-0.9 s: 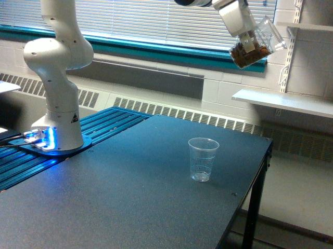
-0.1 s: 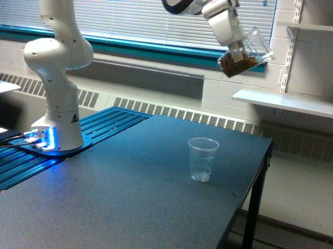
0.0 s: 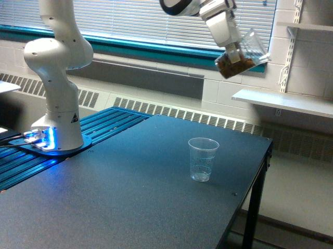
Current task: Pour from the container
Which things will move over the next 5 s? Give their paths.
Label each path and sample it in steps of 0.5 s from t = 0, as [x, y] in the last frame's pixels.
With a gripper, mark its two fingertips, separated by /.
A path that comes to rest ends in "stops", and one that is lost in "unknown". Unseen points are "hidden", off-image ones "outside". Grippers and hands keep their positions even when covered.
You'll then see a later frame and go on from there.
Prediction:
clear plastic container: [242, 55] [220, 67] [197, 88] [188, 98] [179, 108] [178, 109] [179, 108] [180, 108] [181, 107] stops
brown beans: [233, 66] [211, 76] [190, 96] [181, 105] [172, 114] [172, 115] [173, 115] [175, 114] [182, 123] [188, 133] [195, 153]
gripper: [240, 63]/[240, 63] [218, 73]/[219, 73] [197, 93]/[197, 93] [186, 103]/[186, 103] [177, 112]/[177, 112] [176, 113]/[175, 113] [177, 114]/[176, 114] [177, 112]/[177, 112] [178, 110]/[177, 110] [178, 109]/[177, 109] [177, 107]/[176, 107]

